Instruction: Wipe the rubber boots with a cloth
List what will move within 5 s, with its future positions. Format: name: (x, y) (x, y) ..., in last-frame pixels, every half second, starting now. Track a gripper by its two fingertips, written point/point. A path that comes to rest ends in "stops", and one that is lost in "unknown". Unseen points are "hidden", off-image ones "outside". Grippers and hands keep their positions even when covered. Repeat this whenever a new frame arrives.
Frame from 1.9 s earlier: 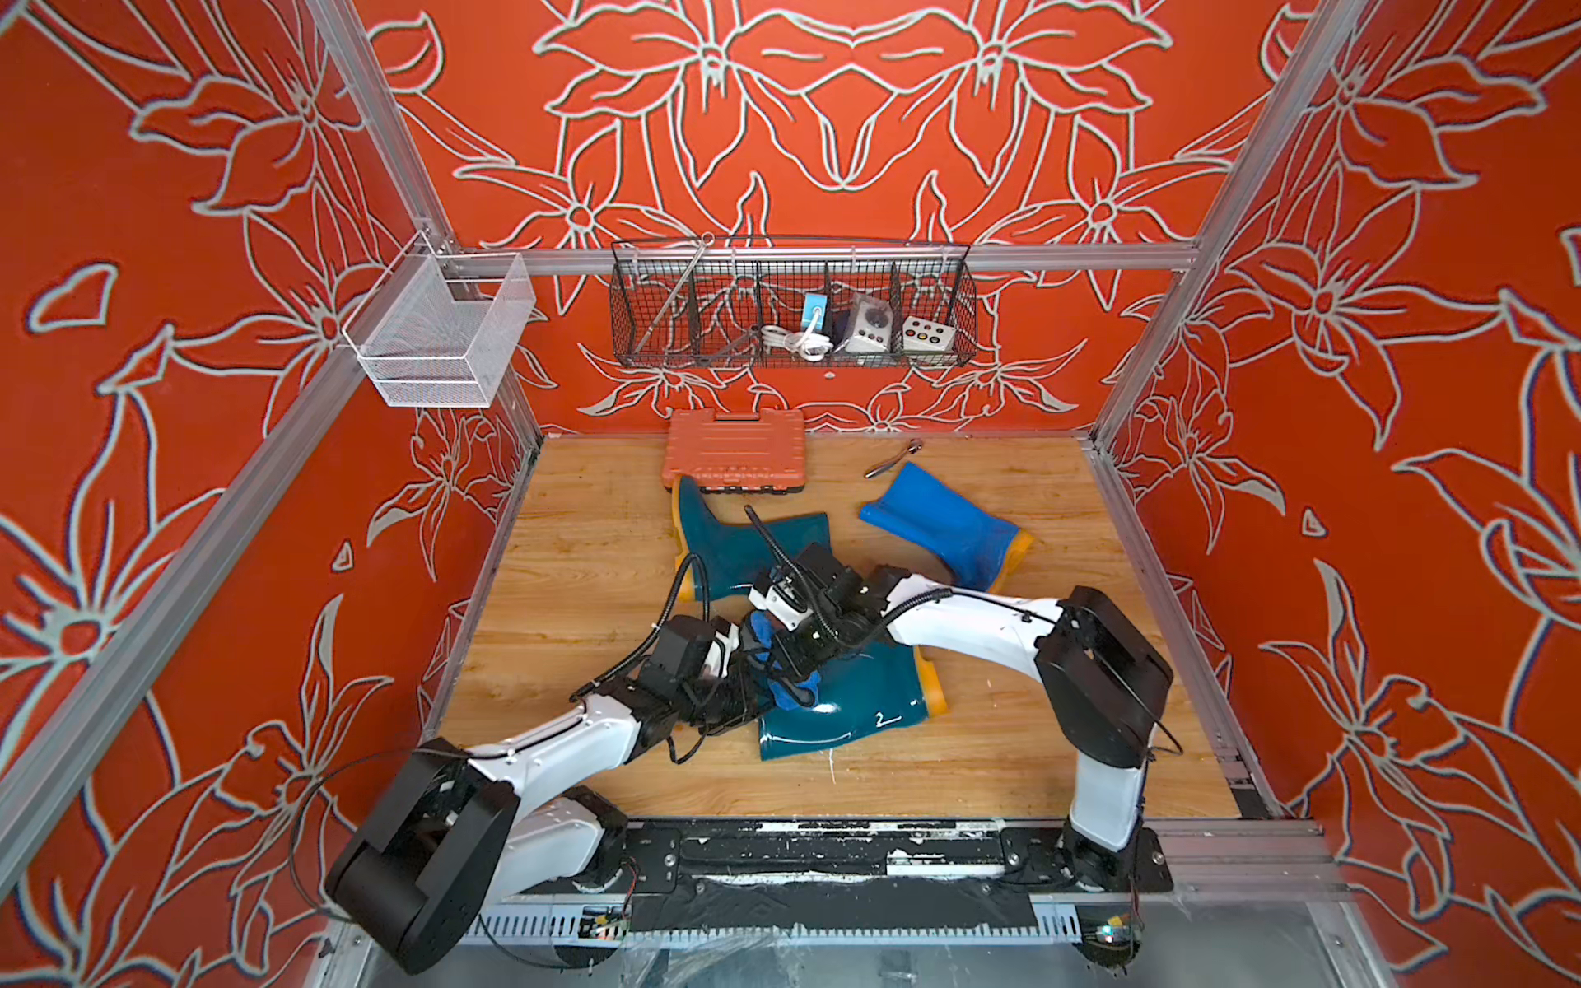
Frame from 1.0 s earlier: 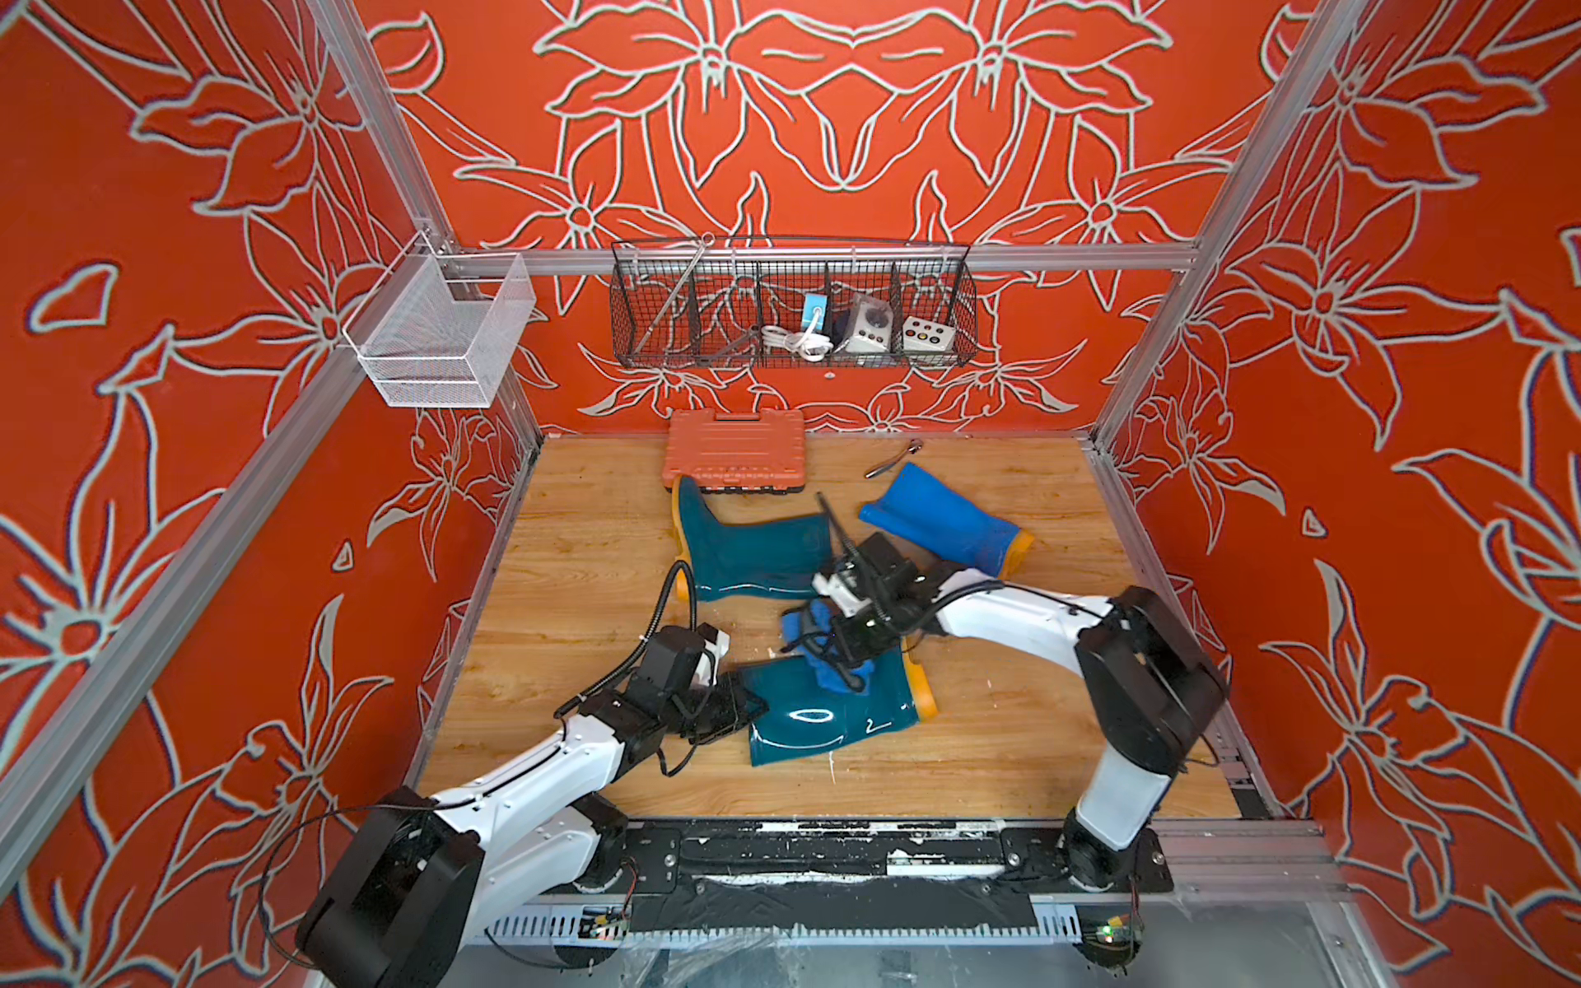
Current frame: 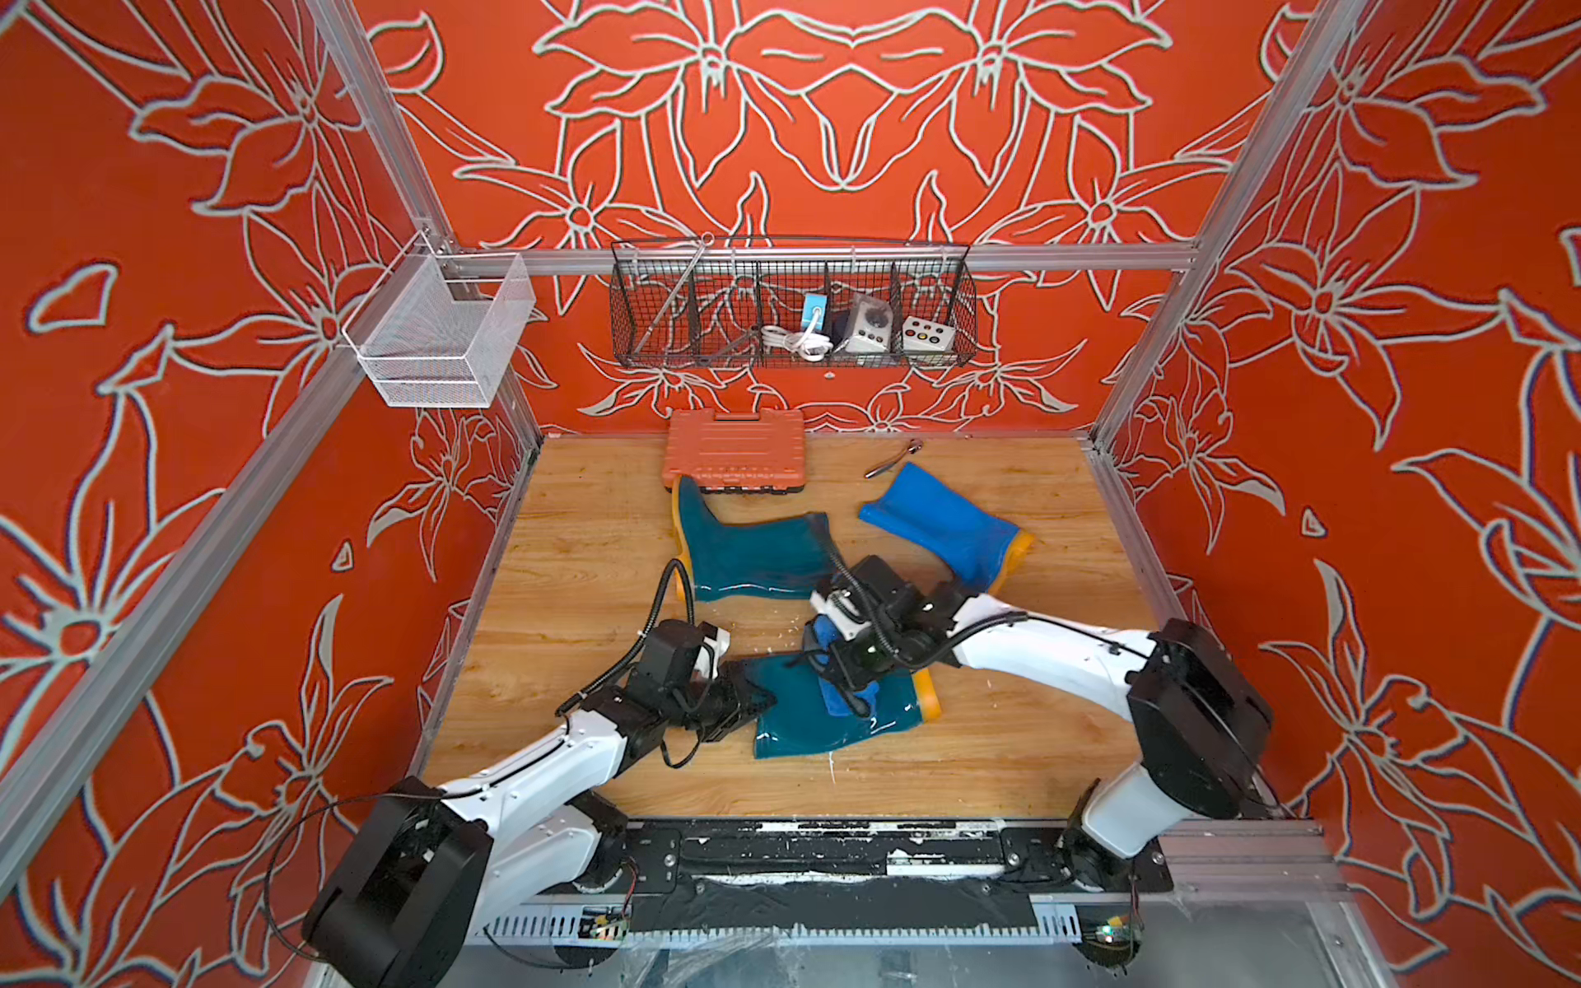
teal rubber boot: (847, 692) (847, 691) (847, 690) (847, 686) (847, 678) (847, 671) (846, 662) (842, 654) (840, 647) (839, 637) (838, 625)
blue cloth: (842, 664) (858, 663) (873, 663) (880, 669) (874, 685) (866, 693) (849, 687) (849, 701) (863, 711) (836, 713) (804, 712)
robot's left gripper: (773, 702)/(774, 701) (775, 700)/(776, 700) (770, 712)/(771, 711) (771, 708)/(772, 707) (774, 699)/(774, 698) (776, 690)/(776, 689) (783, 666)/(783, 665) (776, 653)/(777, 652) (778, 646)/(778, 645) (784, 638)/(785, 637) (789, 630)/(790, 629)
robot's right gripper: (824, 676)/(829, 674) (874, 670)/(879, 669) (802, 704)/(806, 701) (813, 702)/(818, 698) (897, 666)/(902, 664) (800, 731)/(804, 725) (866, 698)/(871, 694) (900, 678)/(905, 676) (770, 741)/(773, 733) (890, 733)/(895, 729) (795, 718)/(799, 713)

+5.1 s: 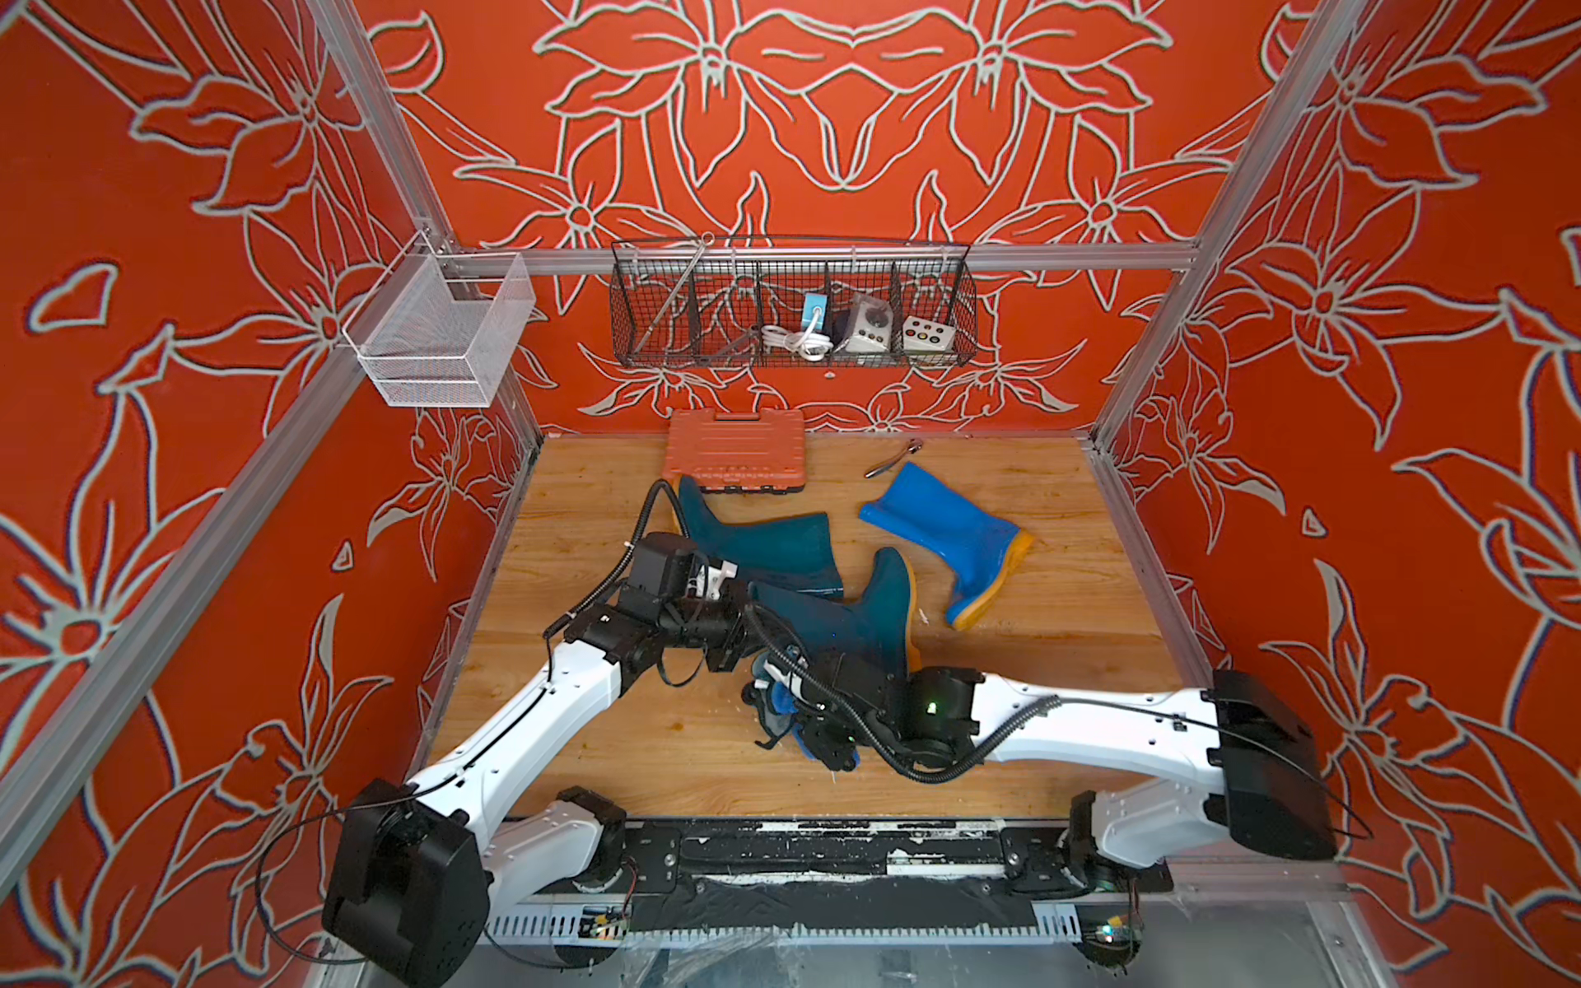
teal rubber boot: (837, 622) (844, 650) (845, 671) (842, 676) (844, 678) (846, 685) (841, 689) (838, 686) (839, 683) (836, 676) (827, 653)
blue cloth: (798, 711) (858, 670) (892, 615) (879, 607) (875, 654) (897, 632) (880, 621) (828, 649) (862, 614) (881, 597) (956, 609)
robot's left gripper: (789, 630)/(790, 629) (788, 640)/(788, 639) (774, 681)/(775, 680) (765, 691)/(765, 691) (771, 684)/(772, 683) (768, 702)/(769, 702) (763, 689)/(764, 689) (760, 689)/(761, 688) (762, 685)/(763, 685) (762, 678)/(763, 678) (764, 627)/(765, 627)
robot's right gripper: (800, 713)/(805, 708) (929, 715)/(935, 713) (847, 655)/(851, 651) (894, 555)/(900, 552) (902, 600)/(907, 598) (887, 670)/(892, 668) (905, 596)/(910, 595) (815, 670)/(819, 667) (852, 607)/(857, 603) (902, 586)/(908, 584) (950, 592)/(967, 586)

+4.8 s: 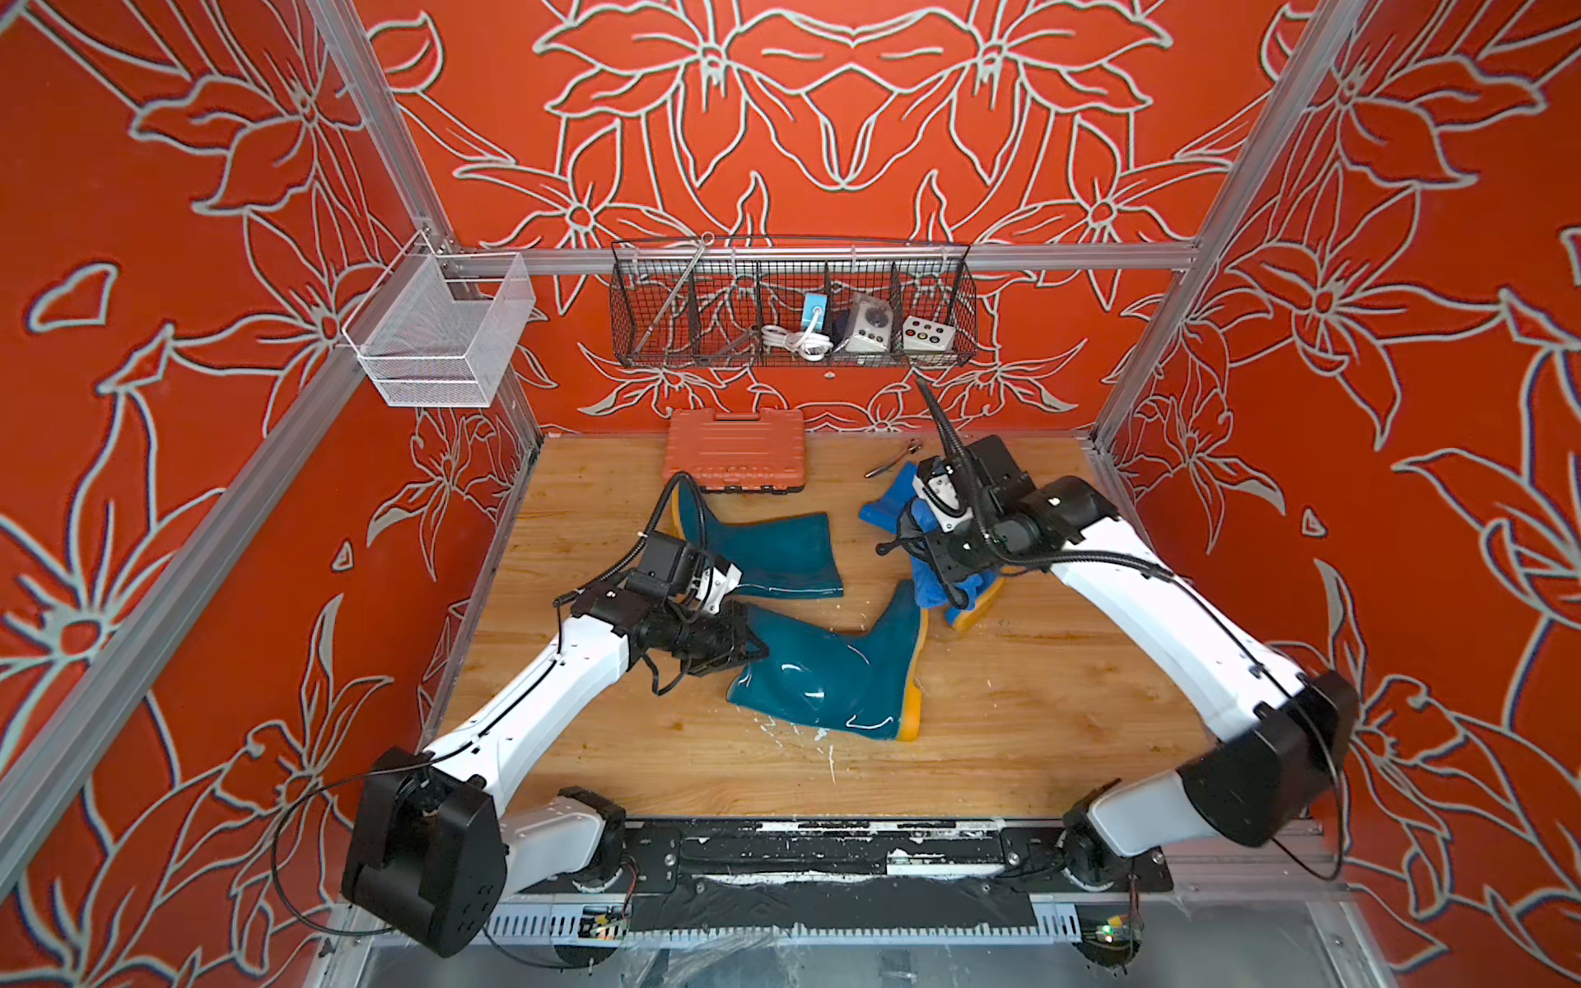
teal rubber boot: (835, 669) (815, 627) (820, 627) (775, 598) (730, 568) (684, 538) (625, 510) (611, 504) (632, 504) stops
blue cloth: (941, 561) (978, 682) (958, 704) stops
robot's left gripper: (765, 653)/(766, 653) (769, 612)/(770, 612) (784, 606)/(785, 606) (828, 588)/(829, 588) (762, 554)/(763, 555) (715, 475)/(716, 476) (616, 454)/(617, 454) (593, 451)/(608, 450) (579, 434)/(605, 432) (577, 431)/(607, 427) (614, 478)/(637, 464)
robot's right gripper: (933, 558)/(939, 556) (953, 641)/(995, 628) (933, 633)/(973, 622) (852, 655)/(881, 637) (789, 625)/(815, 605) (692, 556)/(715, 538) (614, 538)/(636, 524) (617, 559)/(642, 543) (702, 521)/(730, 511) (791, 573)/(822, 556) (754, 605)/(773, 569)

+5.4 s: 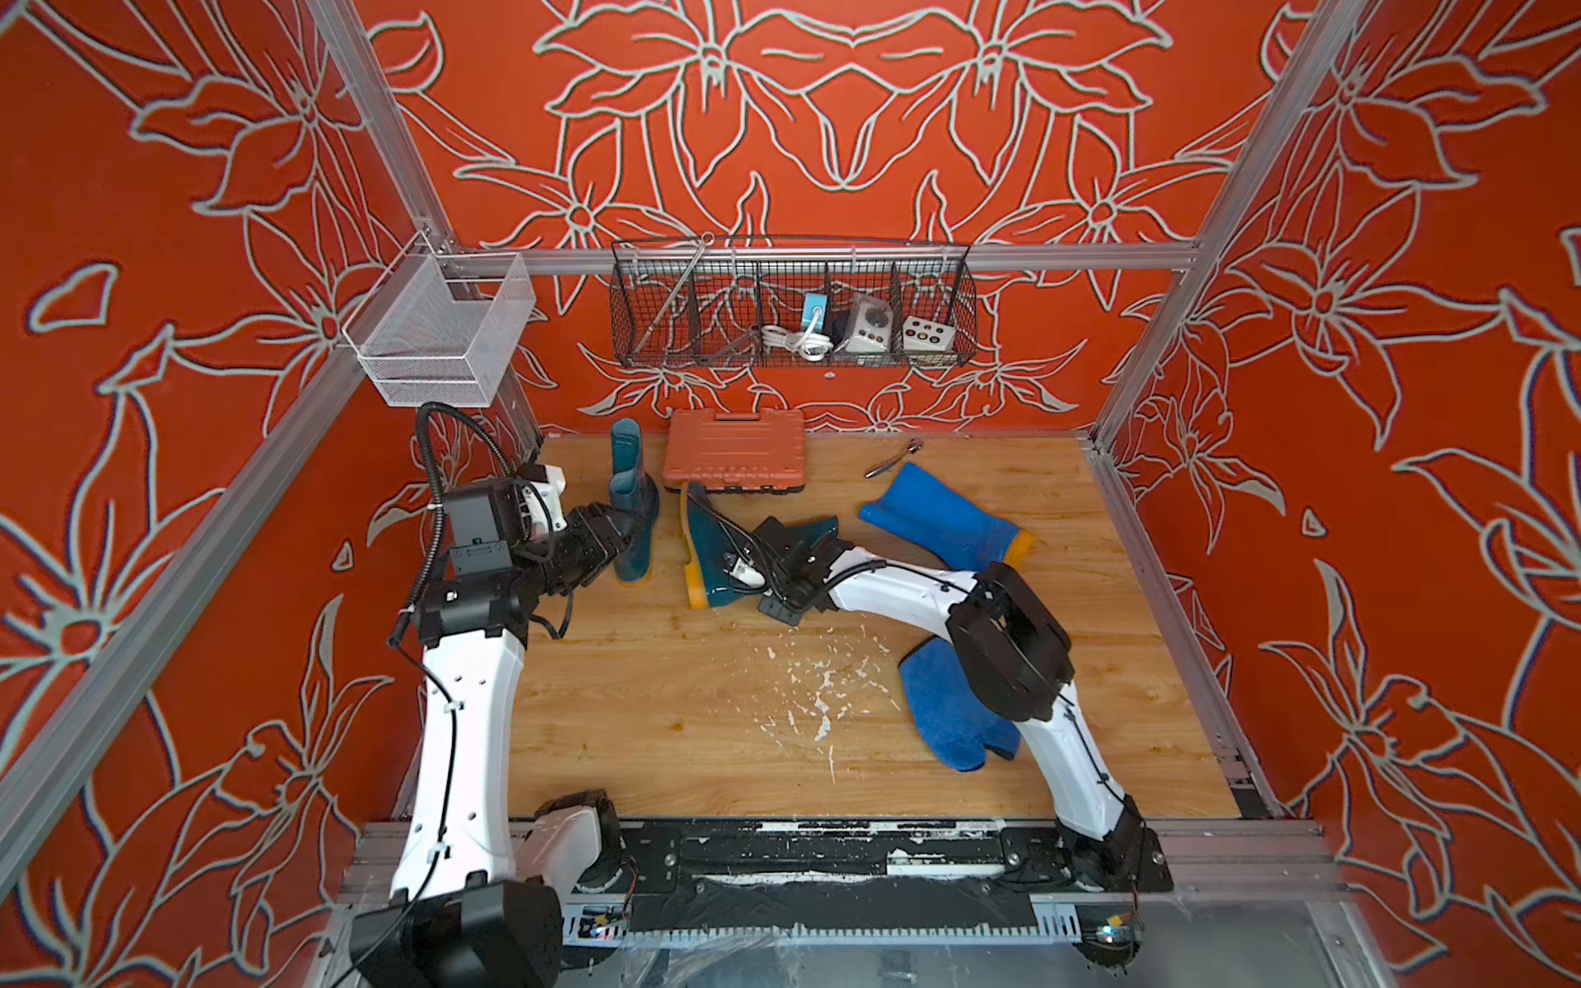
teal rubber boot: (751, 551) (808, 632) (815, 650) (815, 650) (815, 650) (815, 650) (815, 652) (813, 669) stops
blue cloth: (958, 704) (963, 711) (966, 711) (965, 711) (954, 688) (899, 603) (809, 644) (840, 664) (805, 658) (789, 659) (778, 662)
robot's left gripper: (622, 538)/(642, 518) (635, 606)/(654, 584) (678, 650)/(698, 633) (705, 670)/(727, 654) (715, 675)/(741, 660) (733, 661)/(760, 652) (741, 674)/(760, 666) (740, 693)/(755, 687) stops
robot's right gripper: (779, 590)/(780, 587) (833, 681)/(841, 660) (938, 683)/(998, 658) (938, 718)/(998, 700) (963, 690)/(969, 689) (878, 610)/(886, 607) (789, 660)/(820, 644) (840, 673)/(843, 671) (770, 666)/(801, 650) (819, 660)/(823, 658) (772, 666)/(776, 664)

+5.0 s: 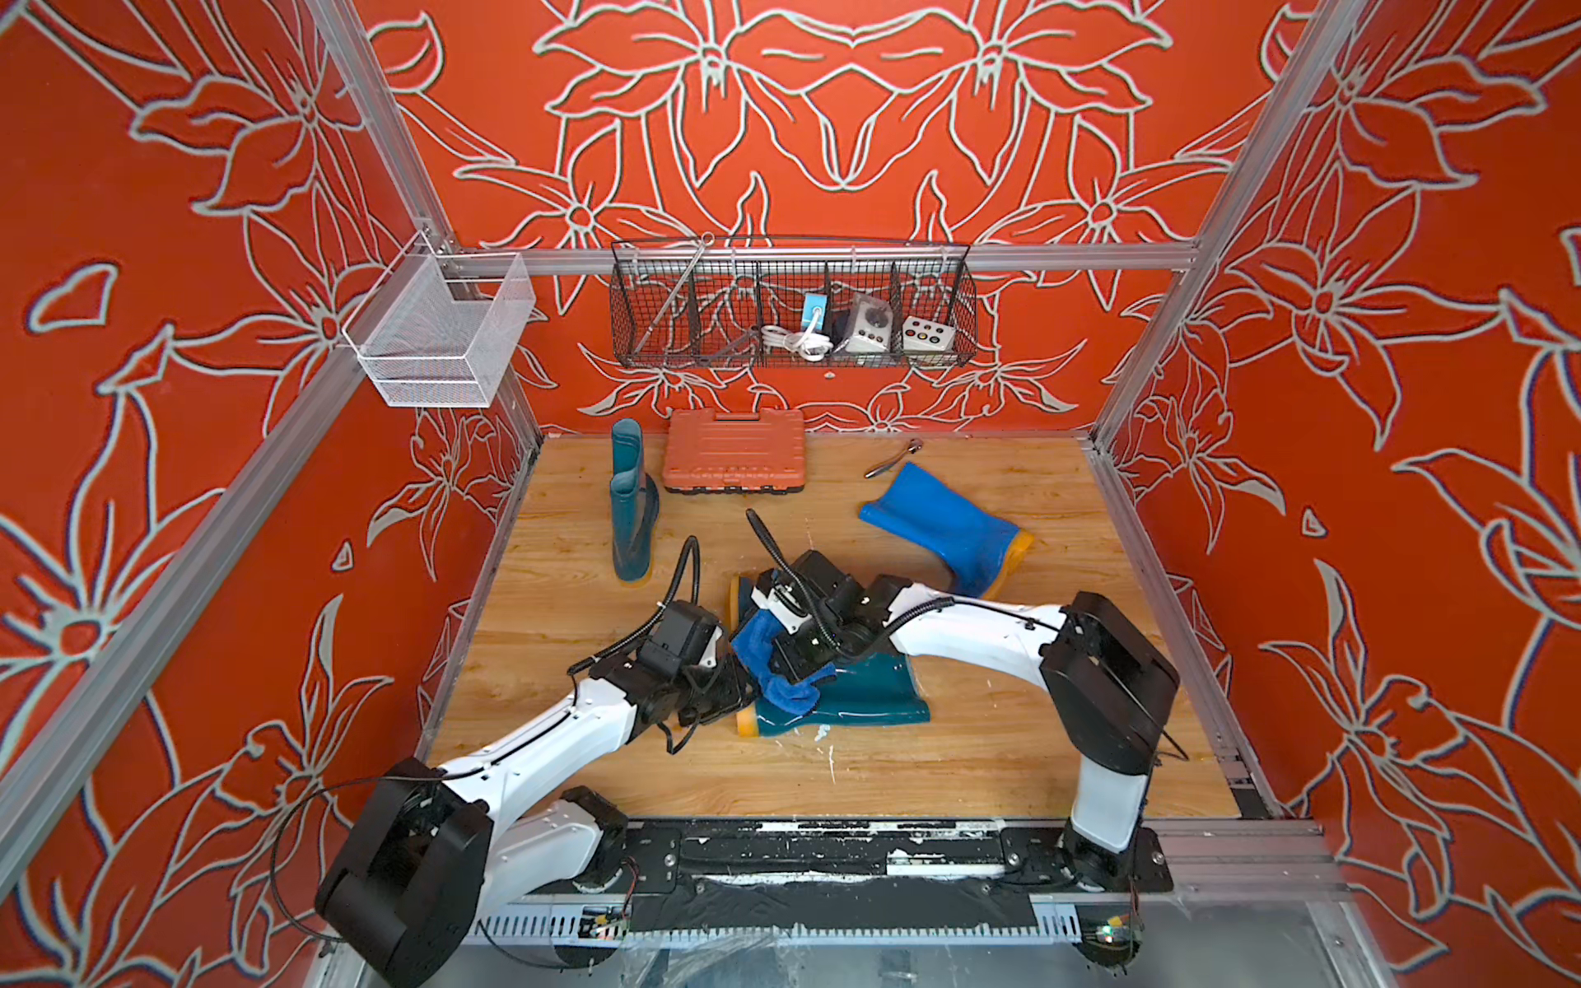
blue cloth: (778, 662) (845, 647) (847, 640) (806, 640) (794, 652) (795, 660) (798, 667) (826, 670) (854, 674) (812, 689) (817, 696)
robot's right gripper: (772, 666)/(776, 664) (831, 655)/(834, 654) (836, 649)/(840, 648) (772, 648)/(776, 646) (814, 643)/(818, 642) (865, 648)/(869, 648) (800, 676)/(804, 674) (813, 690)/(817, 688) (881, 674)/(885, 673) (863, 679)/(867, 679) (806, 703)/(810, 700)

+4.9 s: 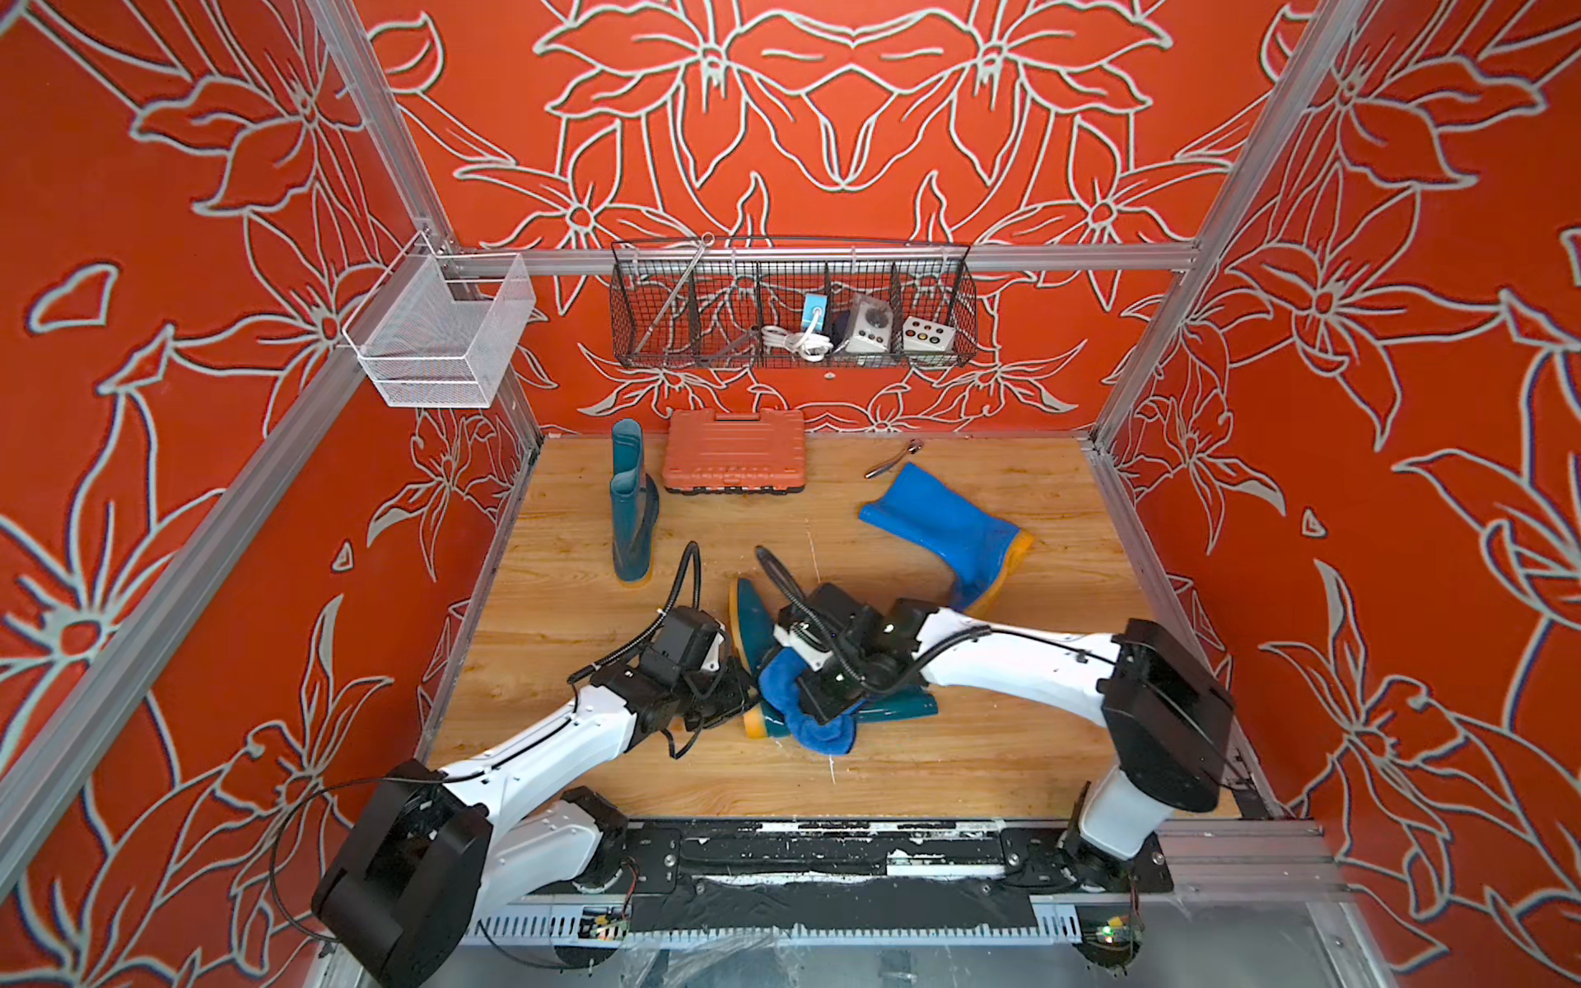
teal rubber boot: (818, 674) (818, 682) (816, 682) (817, 673) (819, 662) (810, 657) (820, 652) (852, 721) stops
blue cloth: (808, 697) (852, 692) (881, 687) (863, 706) (834, 729) (909, 684) (847, 726) (899, 645) (835, 647) (834, 647) (829, 699)
robot's left gripper: (752, 703)/(764, 697) (750, 713)/(763, 707) (749, 717)/(761, 710) (756, 710)/(767, 700) (761, 708)/(771, 697) (767, 704)/(776, 691) (770, 699)/(780, 689) (756, 681)/(788, 685) (749, 730)/(780, 729) stops
robot's right gripper: (804, 705)/(808, 703) (844, 698)/(847, 696) (898, 690)/(903, 690) (848, 712)/(852, 709) (859, 714)/(862, 711) (901, 680)/(905, 678) (848, 708)/(851, 704) (897, 643)/(902, 642) (817, 632)/(820, 632) (833, 685)/(837, 683) (816, 709)/(819, 707)

